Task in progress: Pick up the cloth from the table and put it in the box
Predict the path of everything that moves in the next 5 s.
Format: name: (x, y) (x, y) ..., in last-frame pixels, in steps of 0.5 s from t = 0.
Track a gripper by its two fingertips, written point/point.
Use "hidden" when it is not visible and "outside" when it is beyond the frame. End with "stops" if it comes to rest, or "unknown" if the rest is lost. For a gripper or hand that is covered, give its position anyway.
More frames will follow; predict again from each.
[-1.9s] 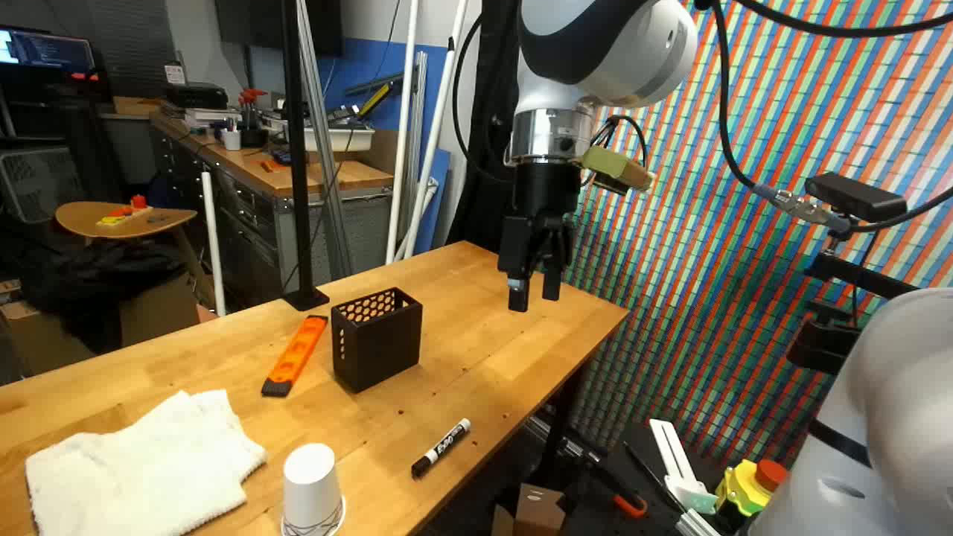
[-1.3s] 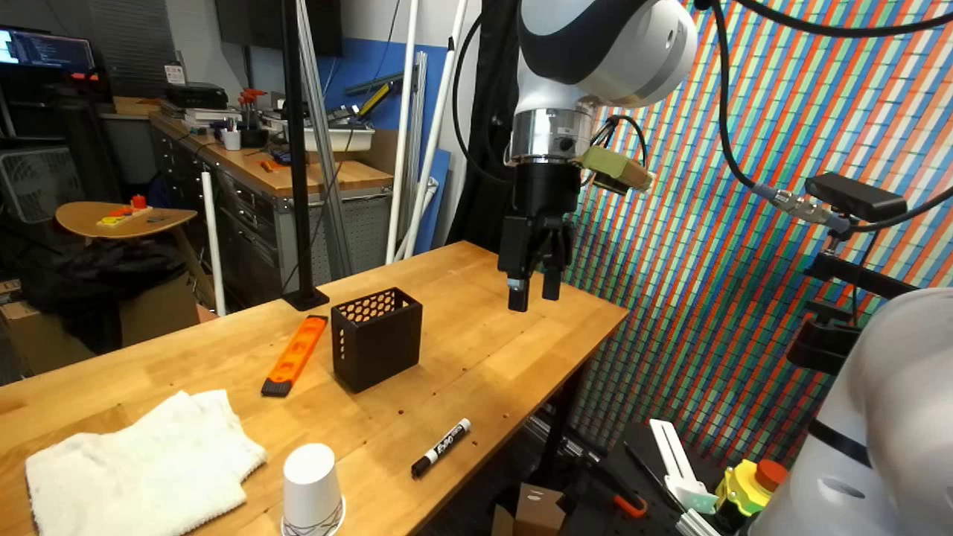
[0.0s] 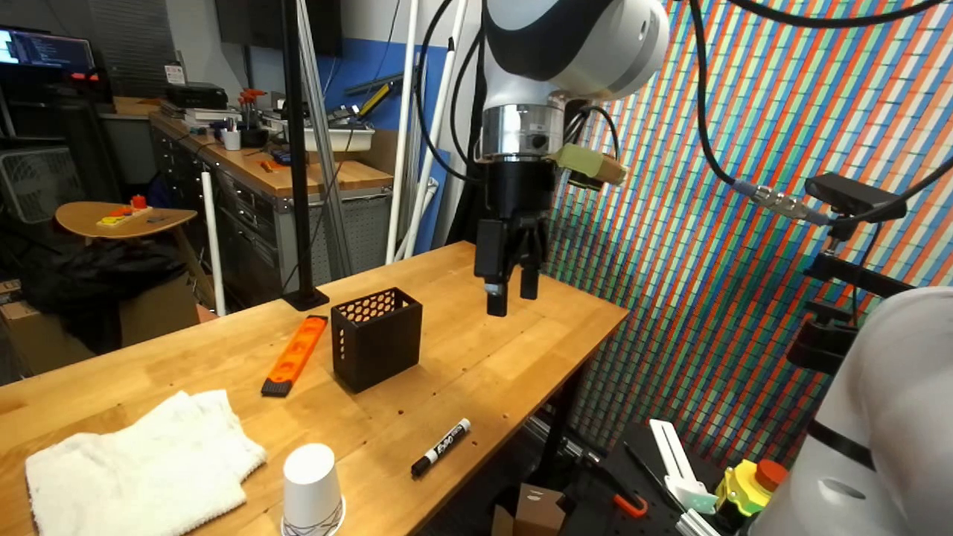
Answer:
white cloth: (143, 466) (143, 466) (143, 466) (143, 466) (143, 466) (143, 466) (143, 470) (142, 485) (139, 493) (142, 456) (244, 350)
gripper: (529, 298)/(500, 314) (438, 292)/(411, 321) (329, 287)/(306, 322) (234, 304)/(212, 345) (158, 349)/(136, 400) (135, 402)/(117, 456) (156, 453)/(139, 508) (149, 485)/(138, 520) (137, 481)/(133, 488) (134, 430)/(129, 437) (235, 320)/(231, 325)

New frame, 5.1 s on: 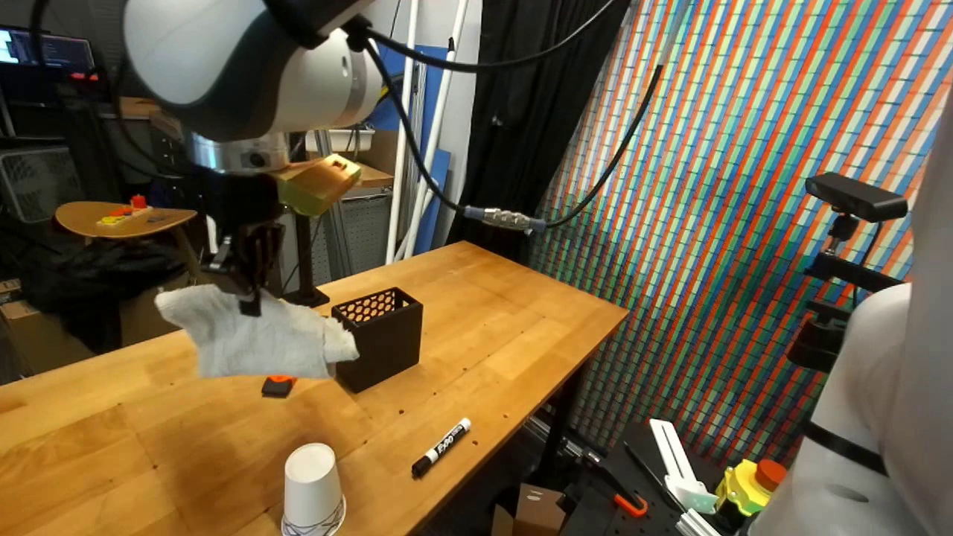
white cloth: (261, 333) (353, 285) (384, 289) (387, 297) (389, 305) (388, 307) (385, 315) stops
gripper: (255, 309)/(251, 313) (354, 259)/(351, 262) (384, 266)/(381, 269) (388, 282)/(385, 285) (388, 306)/(385, 309) (386, 310)/(383, 314) (385, 335)/(381, 338) (385, 339)/(381, 343) (391, 318)/(371, 334) (391, 280)/(357, 305) (388, 279)/(374, 291)

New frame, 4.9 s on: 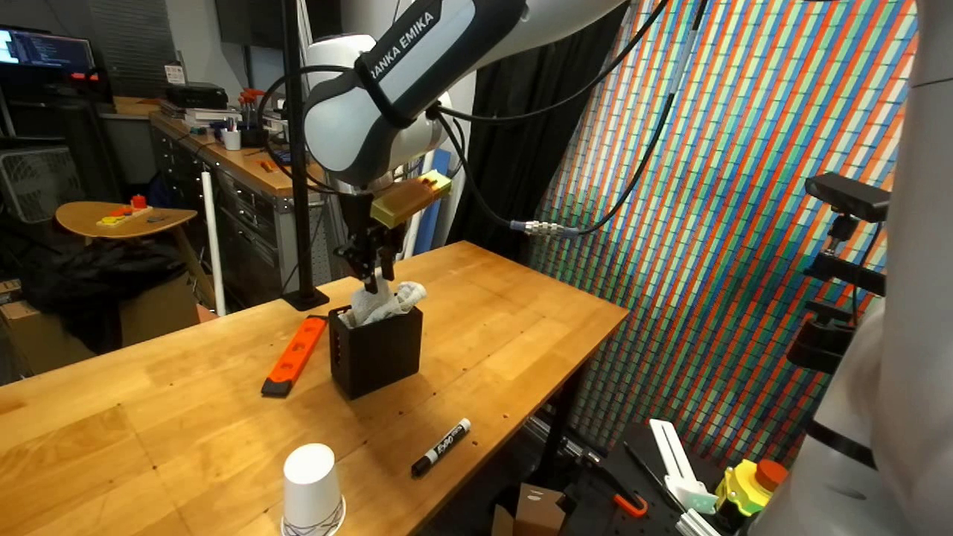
white cloth: (380, 311) (380, 311) (380, 311) (380, 311) (380, 312) (381, 316) (385, 319) (384, 320) (382, 328) (375, 342) (371, 347)
gripper: (389, 278)/(373, 291) (376, 279)/(376, 279) (356, 252)/(355, 252) (367, 269)/(367, 270) (373, 283)/(373, 283) (382, 303)/(382, 303) (387, 315)/(387, 316) (383, 316)/(382, 316) (379, 329)/(378, 330) (375, 353)/(375, 353) (372, 348)/(372, 348)

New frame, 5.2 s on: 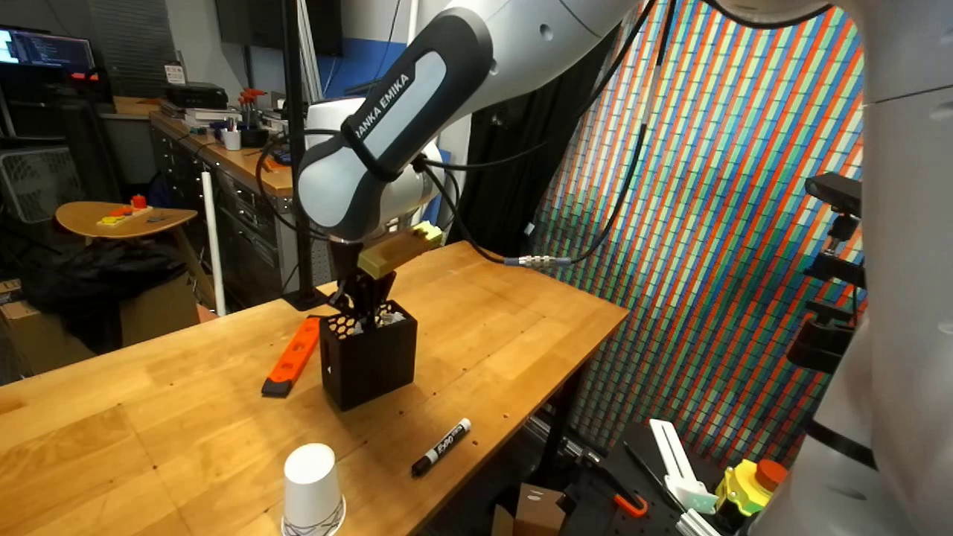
gripper: (369, 330)/(369, 330) (383, 298)/(382, 298) (400, 313)/(400, 314) (403, 319)/(403, 319) (398, 323)/(397, 323) (395, 326)/(395, 327) (384, 334)/(384, 334) (375, 350)/(375, 350) (372, 356)/(372, 356) (372, 353)/(372, 354) (374, 318)/(374, 318)

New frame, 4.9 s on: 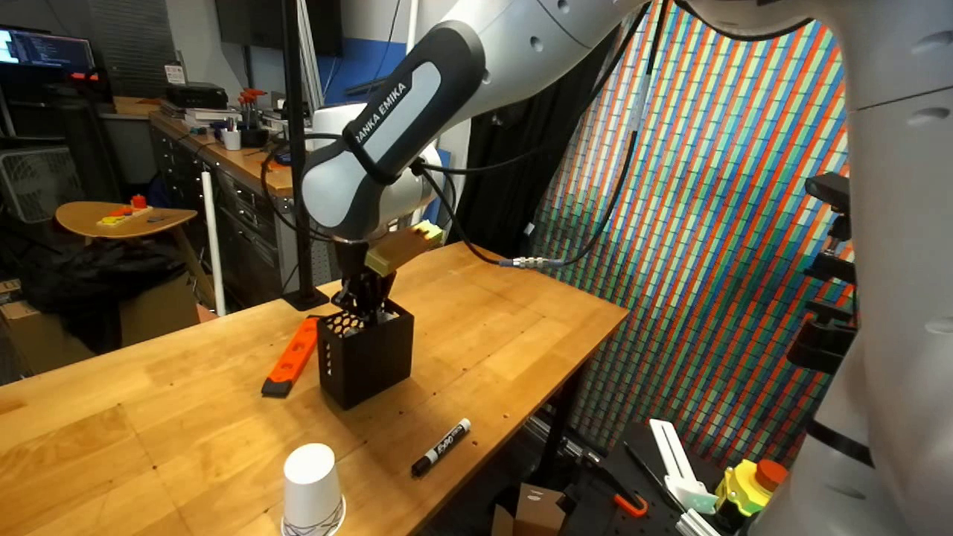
gripper: (372, 329)/(371, 329) (385, 306)/(385, 307) (393, 316)/(393, 316) (388, 325)/(388, 325) (376, 333)/(375, 334) (376, 338)/(376, 338) (373, 347)/(372, 347) (371, 362)/(370, 362) (367, 359)/(366, 359) (365, 350)/(365, 350) (375, 314)/(367, 320)

